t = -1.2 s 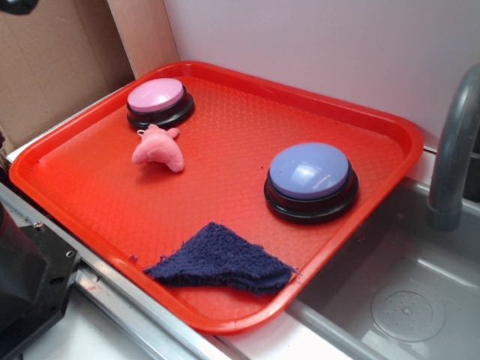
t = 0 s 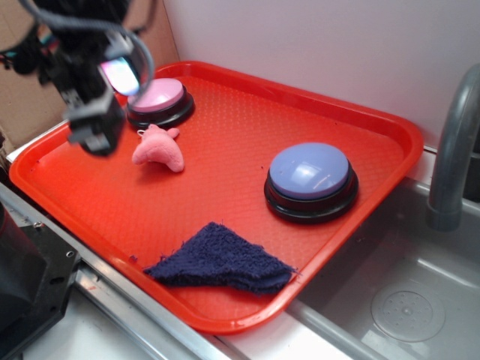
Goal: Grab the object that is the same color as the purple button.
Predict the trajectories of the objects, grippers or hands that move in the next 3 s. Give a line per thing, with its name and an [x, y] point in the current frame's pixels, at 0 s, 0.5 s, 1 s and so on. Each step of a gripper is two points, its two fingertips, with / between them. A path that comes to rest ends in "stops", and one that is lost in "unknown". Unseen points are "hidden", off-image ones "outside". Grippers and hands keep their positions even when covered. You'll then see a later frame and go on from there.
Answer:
dark purple cloth: [221, 263] [221, 263] [221, 263] [221, 264] [212, 244] [187, 192] [162, 140]
robot's right gripper: [135, 90]/[121, 134] [213, 191]/[192, 244] [225, 239]/[214, 299] [229, 254]/[227, 303] [231, 255]/[231, 283] [208, 239]/[209, 260] [157, 134]/[166, 144]

